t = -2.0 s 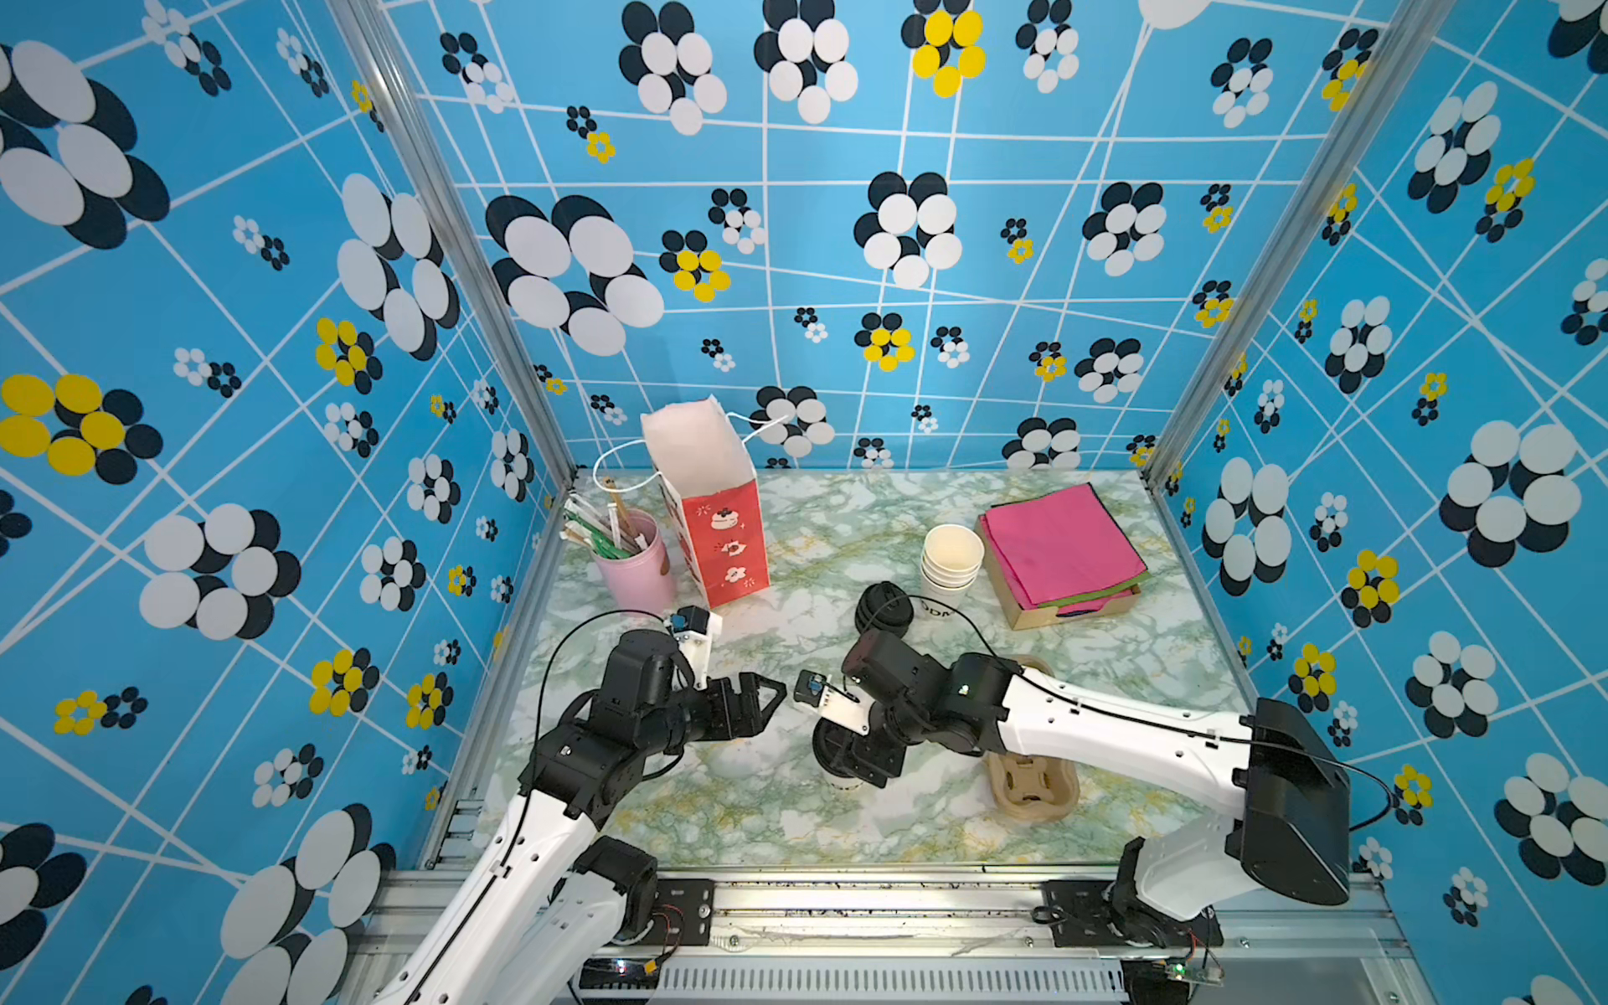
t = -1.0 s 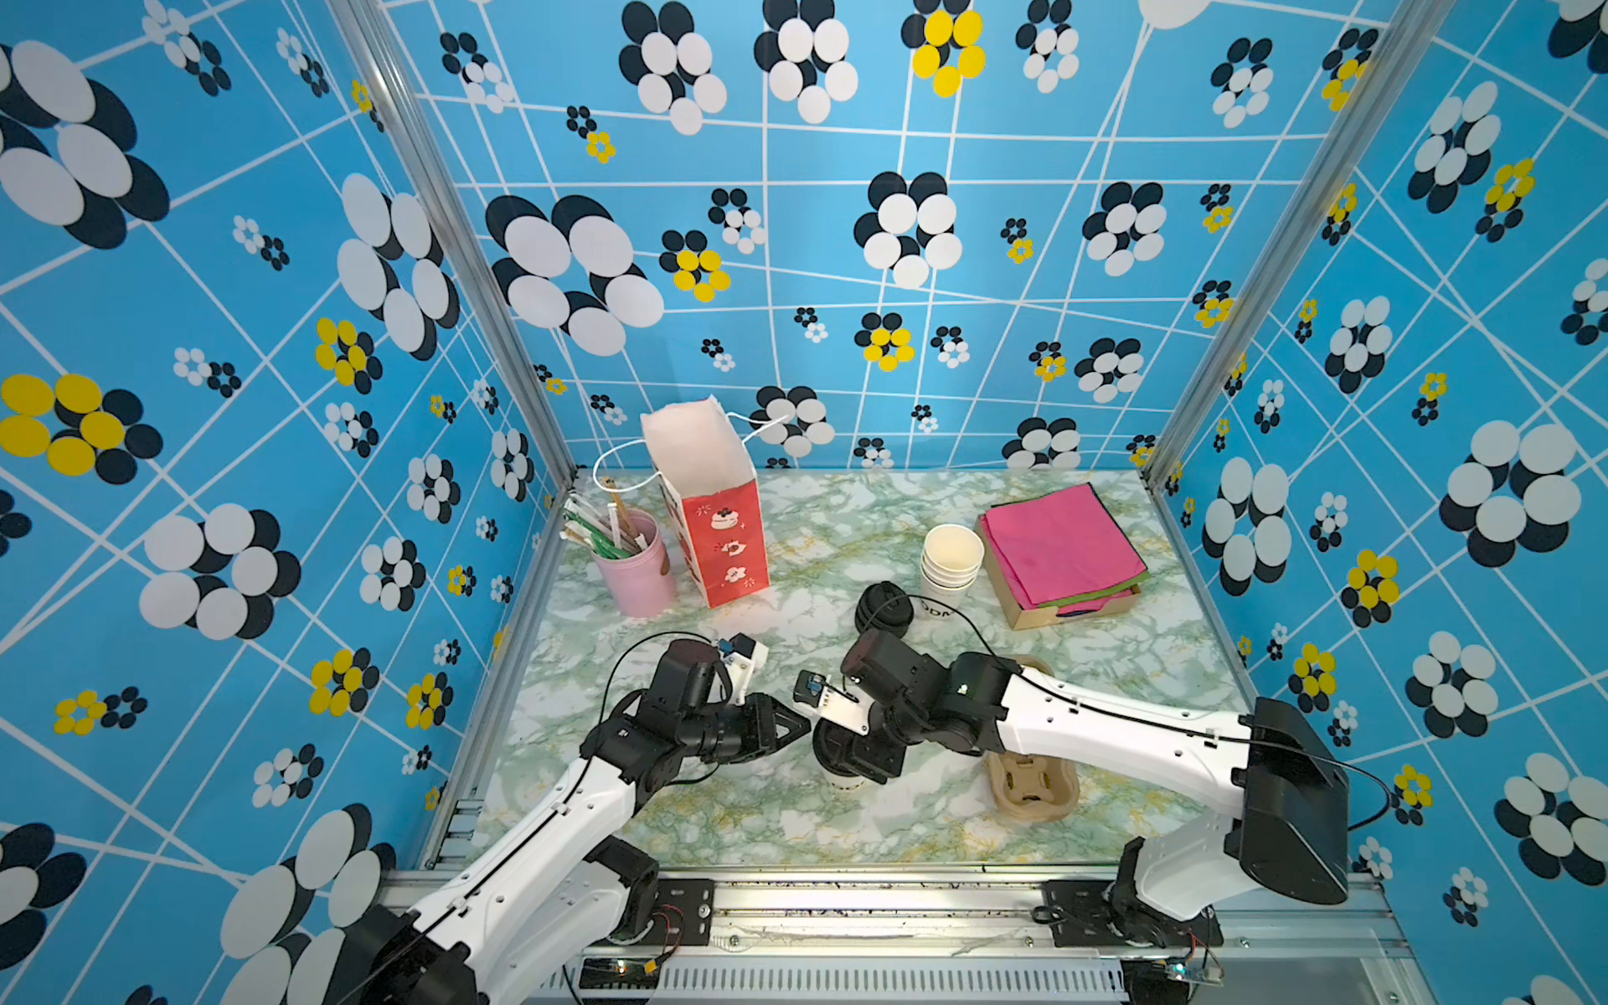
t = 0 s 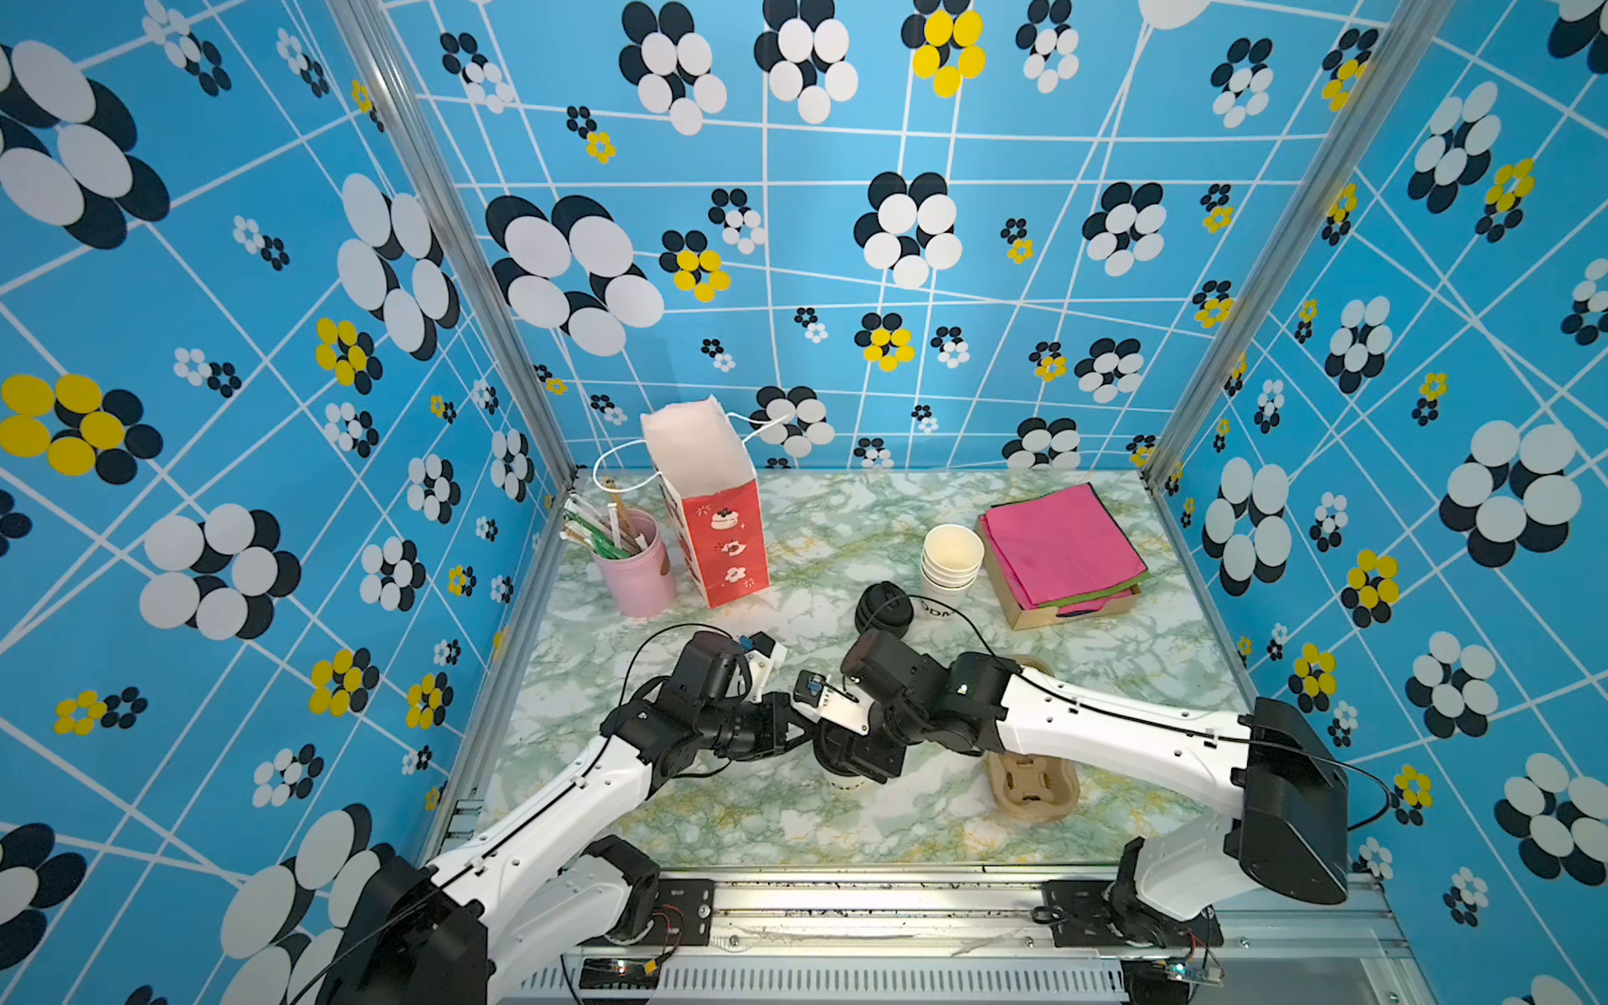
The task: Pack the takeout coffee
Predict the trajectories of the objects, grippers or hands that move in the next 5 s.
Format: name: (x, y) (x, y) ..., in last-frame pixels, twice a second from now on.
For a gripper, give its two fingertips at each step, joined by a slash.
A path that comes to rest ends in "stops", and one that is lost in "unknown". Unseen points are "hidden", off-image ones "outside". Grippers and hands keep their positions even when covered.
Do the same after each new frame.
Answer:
white coffee cup with black lid: (844, 751) (844, 751) (844, 751) (859, 746) (924, 685) (942, 657) (945, 647) stops
robot's left gripper: (818, 728)/(819, 728) (805, 729)/(819, 727) (786, 715)/(815, 711) (783, 712)/(812, 709) (782, 714)/(813, 711) (779, 712)/(812, 709) (775, 714)/(810, 710) (775, 713)/(810, 710) (775, 714)/(810, 710) (775, 713)/(810, 709) (753, 644)/(796, 644)
robot's right gripper: (837, 763)/(851, 716) (837, 763)/(851, 716) (837, 762)/(851, 716) (852, 756)/(868, 711) (915, 688)/(942, 654) (933, 645)/(964, 619) (929, 643)/(960, 618) (927, 643)/(960, 616) (923, 643)/(962, 611) (918, 641)/(962, 605) (926, 617)/(975, 578)

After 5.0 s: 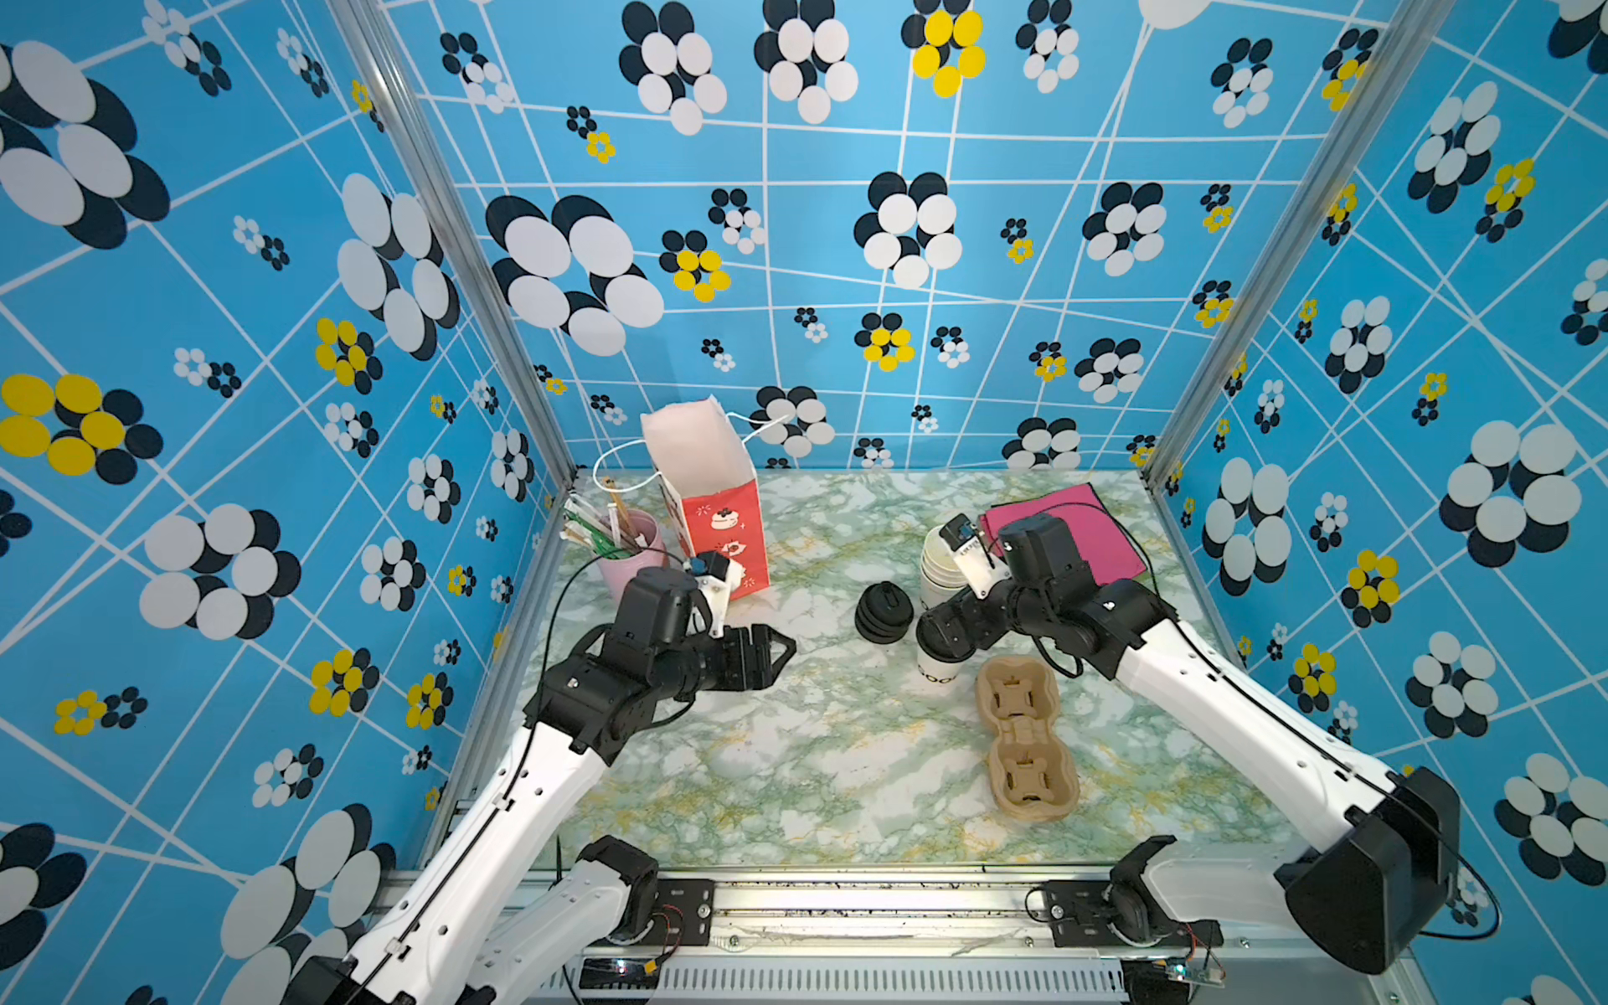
red and white paper bag: (711, 508) (711, 508) (711, 508) (712, 509) (723, 528) (777, 603) (756, 662) stops
robot's left gripper: (753, 644)/(796, 644) (720, 501)/(770, 515) (709, 475)/(742, 490) (726, 489)/(732, 492) (741, 496)/(742, 497) (782, 551)/(782, 551) (785, 641)/(786, 642) (815, 662)/(847, 674) (764, 639)/(821, 662) (667, 624)/(732, 639) (667, 620)/(729, 631)
robot's right gripper: (926, 617)/(975, 578) (941, 641)/(993, 604) (941, 652)/(993, 616) (943, 653)/(995, 619) (943, 656)/(995, 622) (946, 660)/(998, 626) (946, 661)/(998, 628) (947, 659)/(999, 627) (958, 669)/(1014, 642) (997, 679)/(1063, 672) (1024, 721)/(1074, 722)

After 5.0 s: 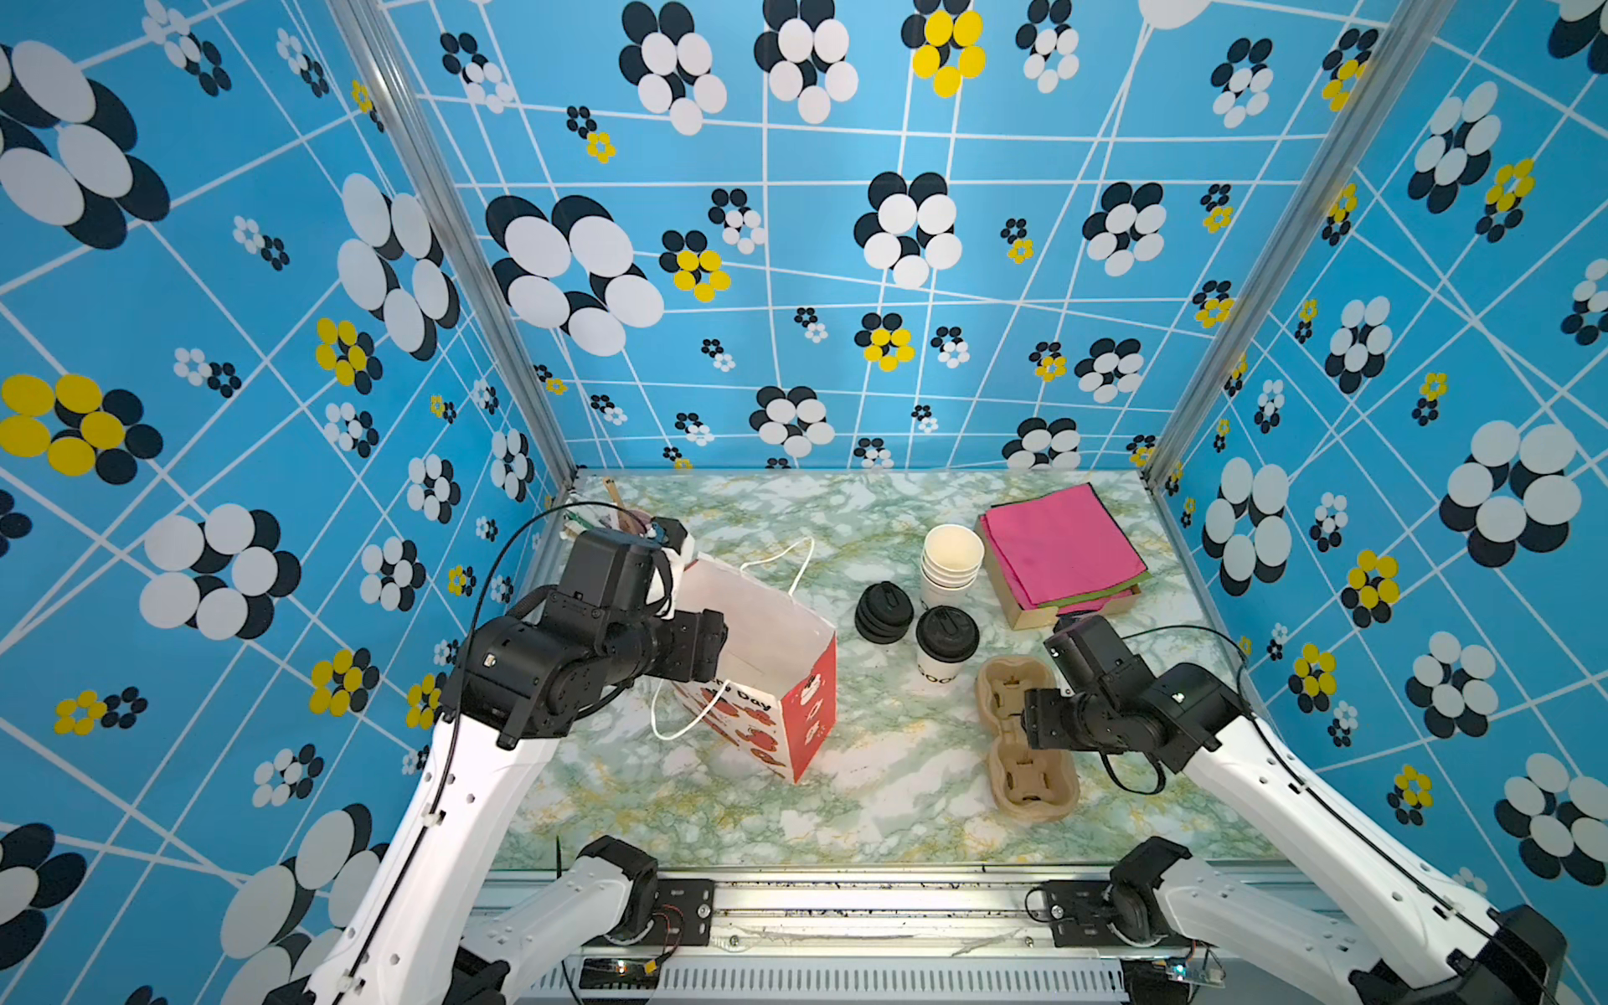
brown cardboard cup carrier: (1025, 736) (1025, 736) (1025, 736) (1026, 735) (1028, 734) (1022, 701) (994, 642) (925, 588) (845, 561) (792, 566) (767, 581)
robot's left gripper: (667, 620)/(729, 631) (664, 625)/(727, 634) (670, 625)/(732, 633) (671, 627)/(733, 634) (671, 627)/(732, 634) (645, 605)/(710, 610) (637, 590)/(685, 592) (644, 584)/(675, 586) (659, 590)/(671, 590) (680, 596)/(680, 596) (698, 604)/(698, 604)
robot's right gripper: (1024, 721)/(1074, 722) (1014, 729)/(1052, 731) (1008, 732)/(1039, 732) (1011, 731)/(1035, 730) (1017, 723)/(1036, 723) (1034, 703)/(1054, 702) (1006, 635)/(1022, 631) (914, 590)/(928, 584) (838, 564)/(849, 556) (785, 575)/(795, 566) (762, 588)/(772, 578)

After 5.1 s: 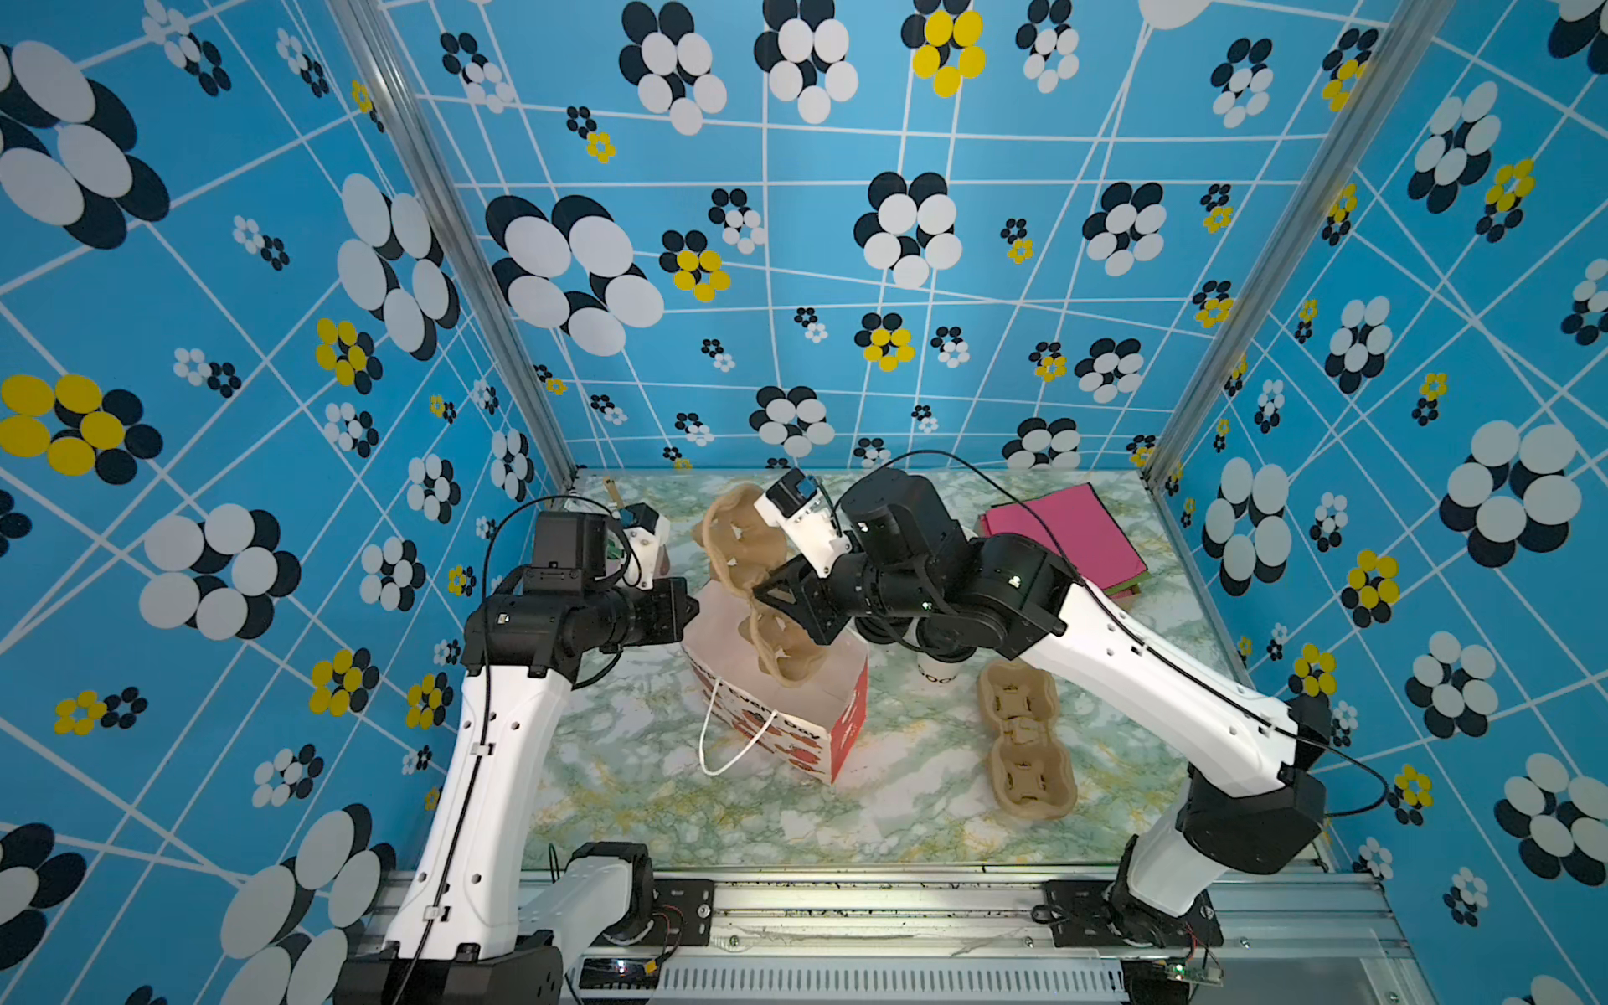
brown cardboard cup carrier: (764, 583) (768, 603) (777, 626) (783, 646) (784, 657) (784, 667) (785, 678) hidden hidden hidden hidden
robot's right gripper: (758, 592)/(768, 583) (757, 607)/(766, 597) (783, 634)/(790, 622) (795, 654)/(802, 641) (791, 664)/(798, 652) (791, 675)/(797, 663) (794, 694)/(800, 682) (799, 711)/(804, 699) (802, 723)/(808, 710) (797, 726)/(809, 702) (765, 688)/(790, 644)

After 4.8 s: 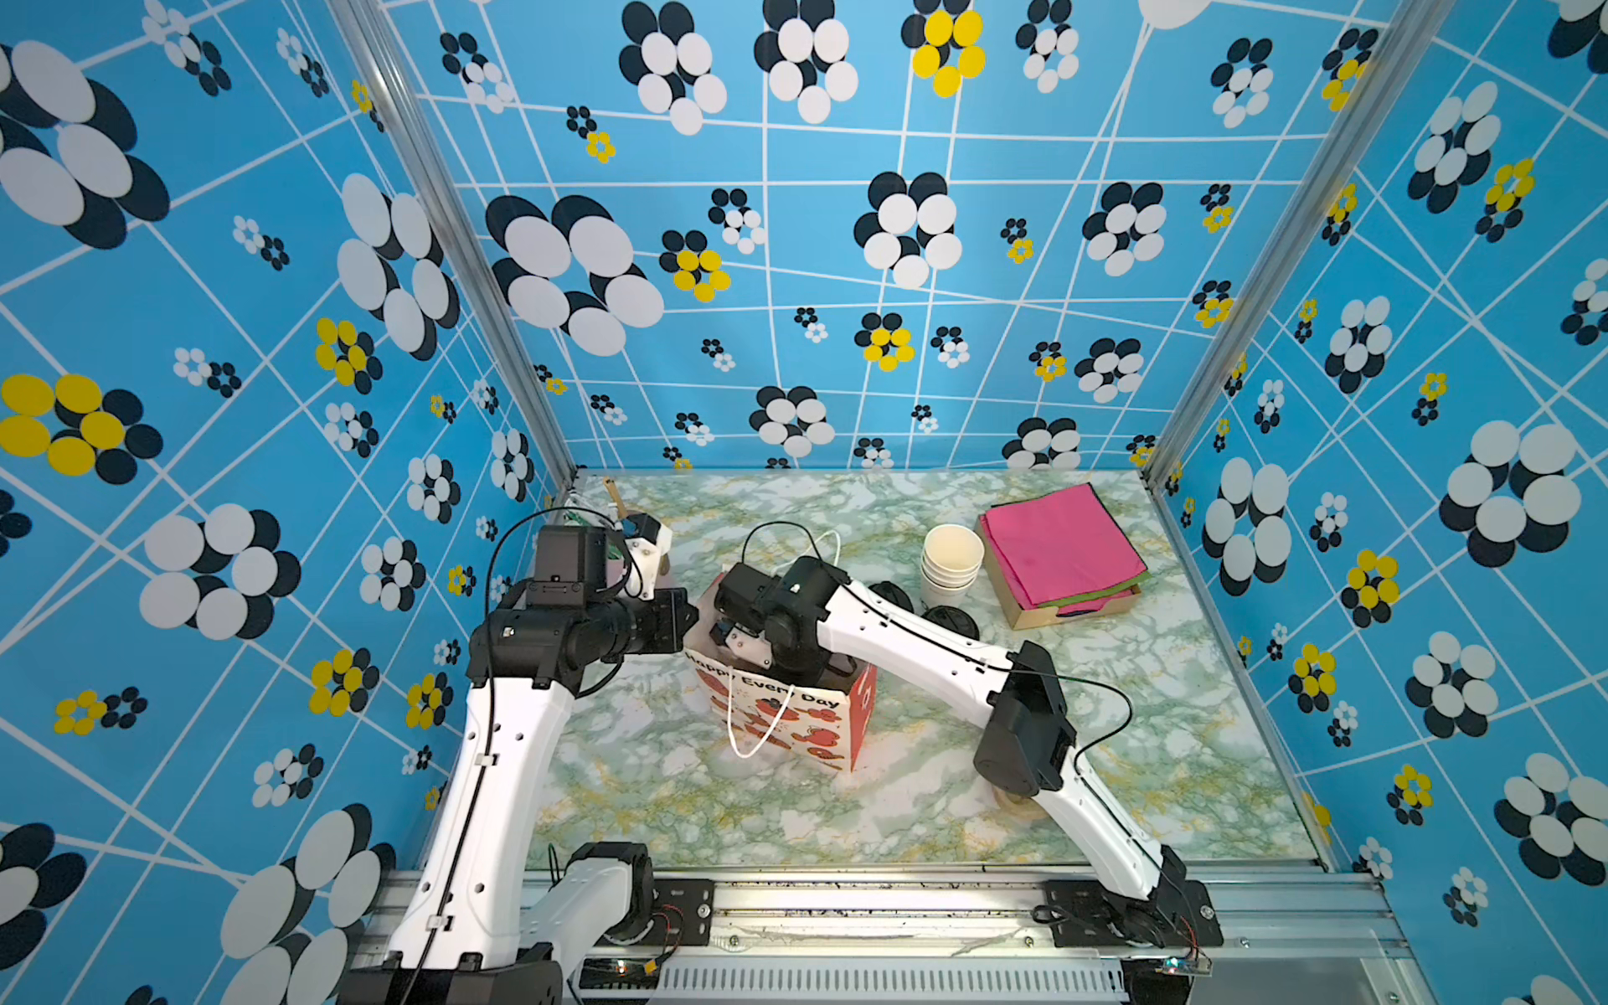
robot's right gripper: (780, 711)/(800, 675) (766, 659)/(798, 604) (848, 604)/(896, 545) (936, 598)/(1001, 569) (927, 626)/(990, 604) (921, 640)/(979, 620) stops

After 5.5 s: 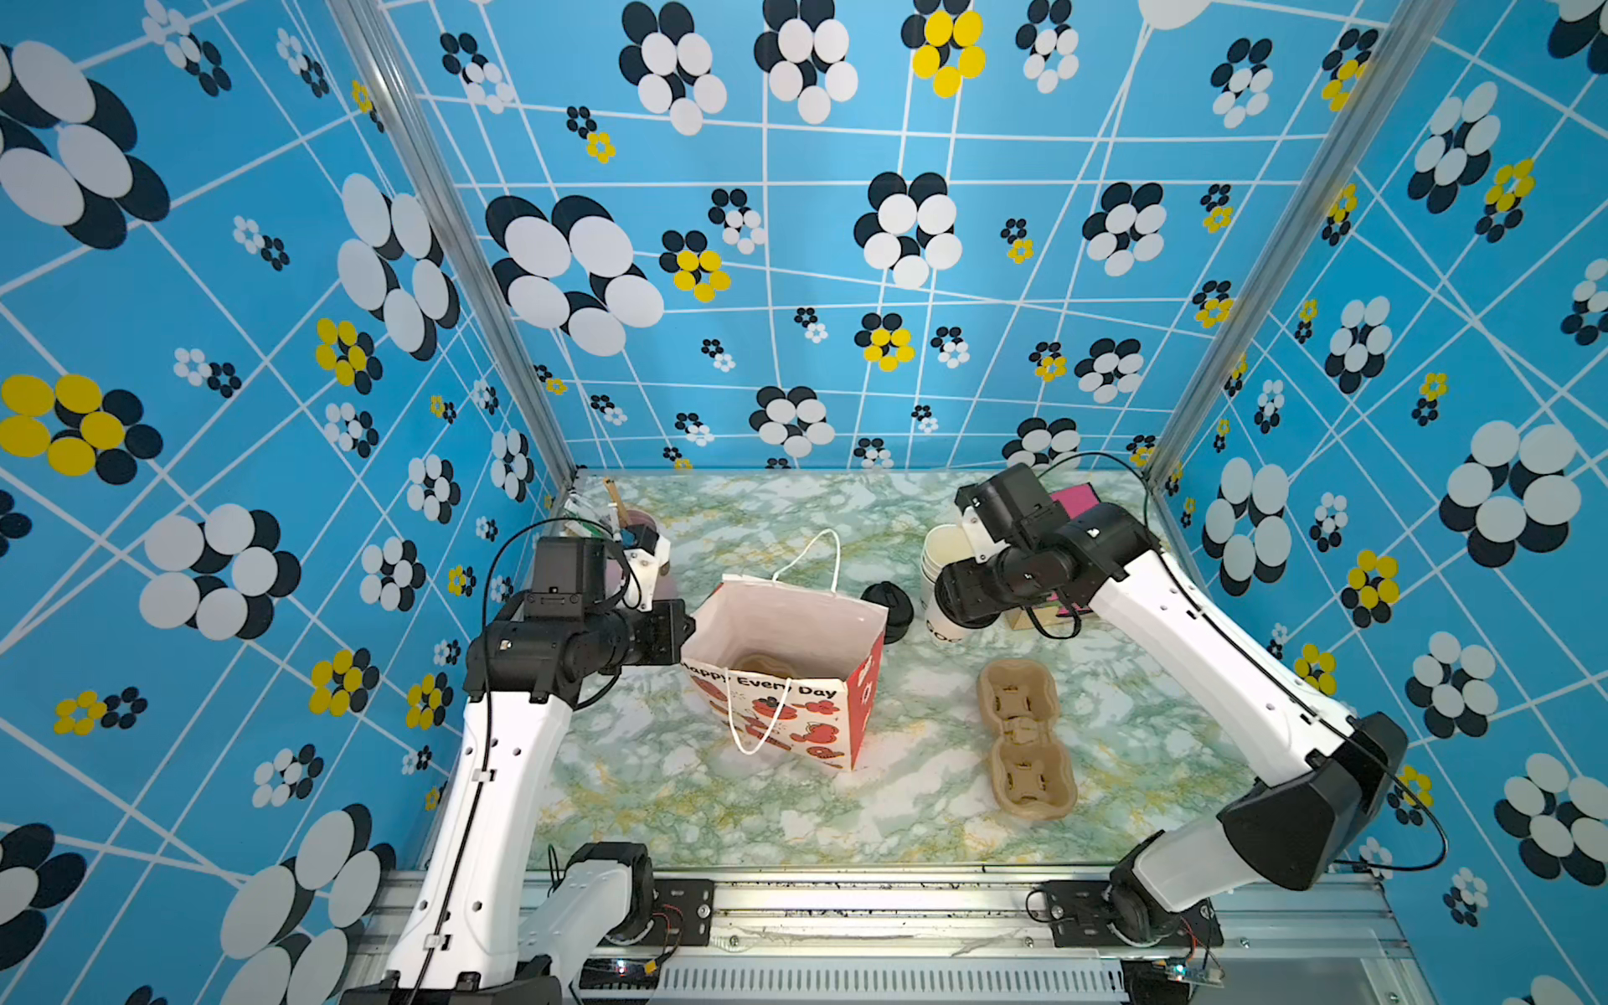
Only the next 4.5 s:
white coffee cup with black lid: (960, 600) (937, 560) (864, 563) (812, 616) (812, 637) (812, 659) (808, 671) (802, 665) (809, 676) (812, 686)
robot's right gripper: (947, 597)/(991, 585) (939, 548)/(985, 534) (867, 567)/(908, 541) (806, 621)/(843, 587) (804, 648)/(837, 611) (810, 669)/(840, 632) (805, 679)/(832, 641) (799, 669)/(823, 629) (809, 682)/(829, 640) (814, 695)/(833, 654)

